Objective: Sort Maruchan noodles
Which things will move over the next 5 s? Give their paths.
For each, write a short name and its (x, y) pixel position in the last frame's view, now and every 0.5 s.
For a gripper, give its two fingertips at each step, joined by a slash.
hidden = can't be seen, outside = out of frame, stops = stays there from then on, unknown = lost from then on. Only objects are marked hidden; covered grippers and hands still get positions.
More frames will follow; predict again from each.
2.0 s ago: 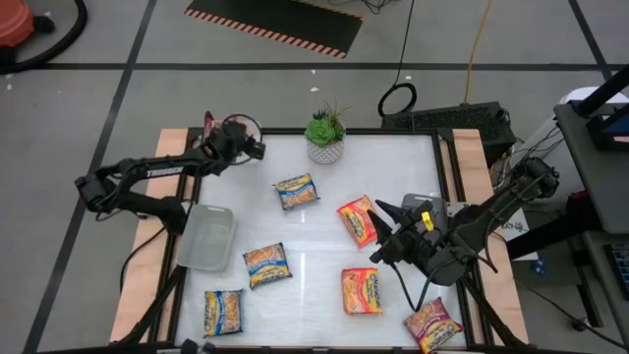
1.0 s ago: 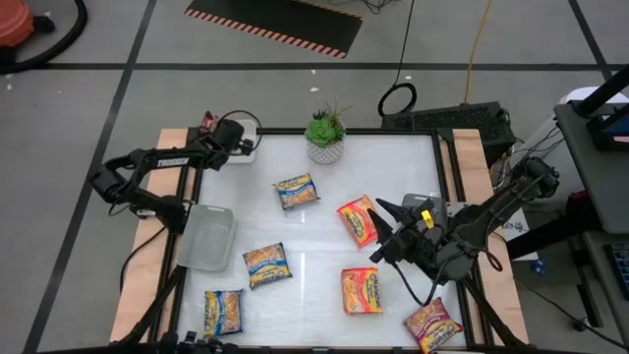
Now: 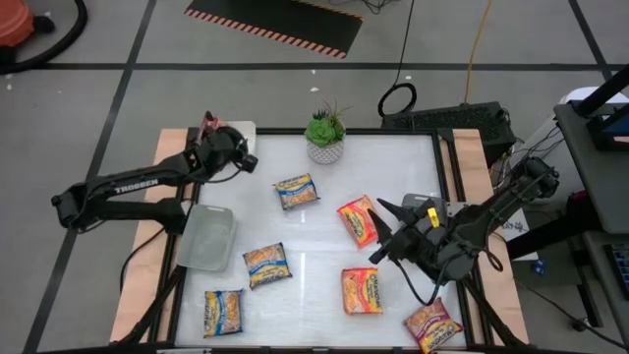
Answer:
robot's left gripper: (242, 137)/(247, 140) (259, 173)/(262, 177) (267, 197)/(270, 202) (267, 208)/(270, 213) (273, 226)/(275, 231) (287, 240)/(289, 246) (288, 256)/(289, 261) (289, 253)/(290, 259) (289, 251)/(290, 257) (286, 255)/(286, 261) (285, 255)/(286, 261)
robot's right gripper: (369, 209)/(378, 200) (369, 234)/(377, 224) (350, 269)/(355, 257) (345, 287)/(348, 276) (343, 296)/(346, 286) (351, 324)/(353, 316) (350, 346)/(353, 337) (374, 347)/(378, 339) (380, 339)/(384, 331) (390, 337)/(393, 328) (404, 331)/(406, 321)

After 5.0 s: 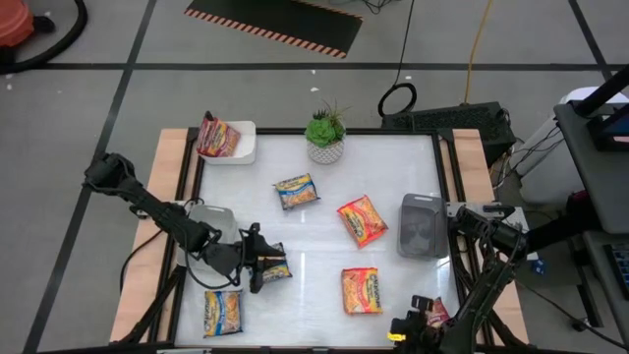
maroon noodle packet: (432, 325) (432, 325) (430, 320) (429, 315) (403, 299) (377, 284) (353, 266) (335, 260) (342, 254) (340, 236) (339, 220)
robot's left gripper: (285, 255)/(286, 261) (284, 254)/(284, 260) (284, 254)/(284, 260) (284, 254)/(285, 260) (284, 254)/(284, 261) (282, 262)/(282, 268) (273, 274)/(273, 281) (277, 279)/(275, 297) (297, 251)/(302, 276) (319, 249)/(329, 273) (321, 227)/(335, 249)
robot's right gripper: (404, 331)/(406, 321) (402, 328)/(406, 310) (410, 326)/(412, 312) (409, 320)/(409, 319) (396, 307)/(396, 307) (364, 279)/(364, 279) (346, 258)/(346, 258) (340, 243)/(340, 243) (346, 239)/(346, 239) (342, 227)/(342, 227) (341, 213)/(341, 213)

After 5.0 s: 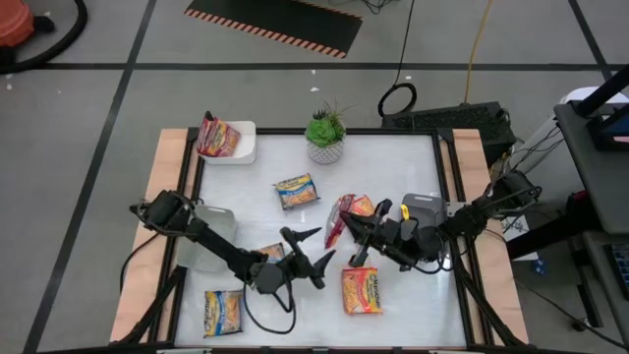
maroon noodle packet: (339, 220) (336, 217) (333, 218) (328, 219) (313, 227) (301, 245) (300, 238) (298, 232) stops
robot's left gripper: (321, 227)/(335, 249) (322, 206)/(337, 225) (328, 211)/(334, 219) (322, 214)/(327, 220) (306, 217)/(309, 226) (297, 246)/(295, 255) (295, 239)/(293, 248) (294, 231)/(294, 240) stops
robot's right gripper: (341, 213)/(341, 213) (338, 208)/(338, 208) (339, 205)/(339, 205) (340, 205)/(343, 201) (347, 234)/(351, 219) (326, 253)/(326, 236) (312, 255)/(313, 235) (314, 256)/(316, 231) (307, 240)/(311, 216) (307, 235)/(308, 223) (306, 235)/(308, 225)

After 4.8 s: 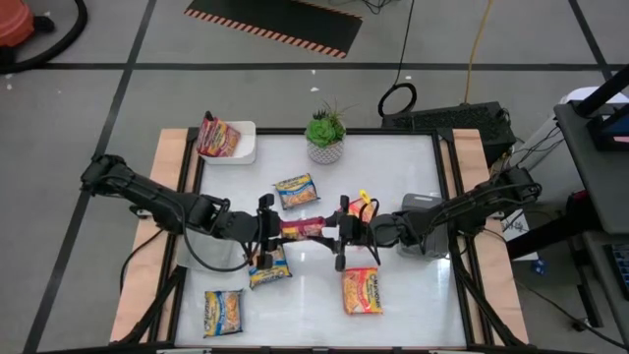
maroon noodle packet: (300, 229) (303, 226) (324, 226) (338, 215) (323, 224) (320, 228) (320, 228) (320, 227) (319, 225) (316, 215) (294, 194)
robot's left gripper: (296, 229)/(296, 238) (296, 219)/(297, 238) (294, 222)/(296, 243) (296, 224)/(299, 245) (295, 216)/(300, 237) (302, 223)/(302, 244) (302, 223)/(302, 244) (302, 231)/(302, 241) (302, 231)/(302, 240) (299, 215)/(301, 224) (283, 198)/(286, 207)
robot's right gripper: (307, 235)/(308, 225) (308, 232)/(309, 222) (328, 231)/(329, 221) (346, 222)/(346, 212) (327, 230)/(327, 220) (327, 236)/(327, 226) (325, 233)/(325, 223) (325, 234)/(324, 223) (324, 231)/(324, 215) (319, 223)/(323, 206) (322, 214)/(328, 198)

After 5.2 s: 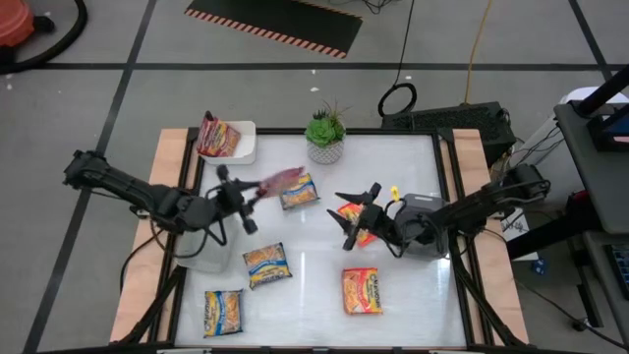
maroon noodle packet: (280, 183) (243, 160) (233, 145) (224, 129) (224, 127) (227, 128) (237, 125) (242, 132) (245, 137) stops
robot's left gripper: (266, 181)/(270, 189) (240, 159)/(243, 162) (222, 134)/(226, 136) (218, 126)/(222, 127) (214, 126)/(218, 127) (221, 125)/(225, 126) (234, 120)/(238, 120) (235, 128)/(240, 129) (232, 133)/(246, 136) (234, 129)/(248, 134) (222, 127)/(235, 135)
robot's right gripper: (327, 209)/(335, 194) (331, 212)/(338, 196) (332, 210)/(340, 194) (342, 222)/(347, 204) stops

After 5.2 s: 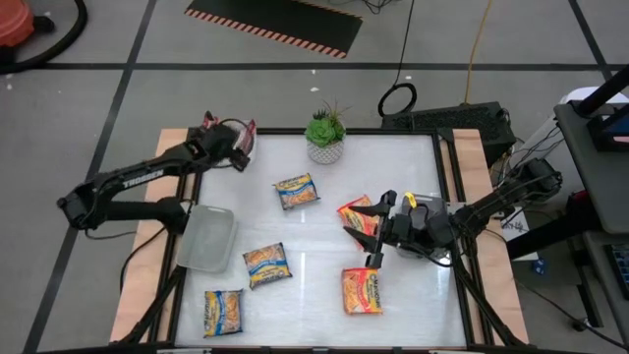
robot's left gripper: (226, 138)/(238, 147) (245, 173)/(253, 184) (263, 204)/(265, 218) (265, 201)/(266, 217) (263, 200)/(266, 215) (263, 199)/(265, 215) (261, 195)/(265, 211) stops
robot's right gripper: (344, 226)/(349, 208) (327, 239)/(333, 222) (325, 251)/(331, 235) (345, 253)/(348, 241) (358, 244)/(358, 235) (358, 243)/(357, 235) (354, 249)/(353, 242) (350, 249)/(349, 243) (355, 246)/(354, 241) (354, 243)/(354, 243) (343, 232)/(343, 231)

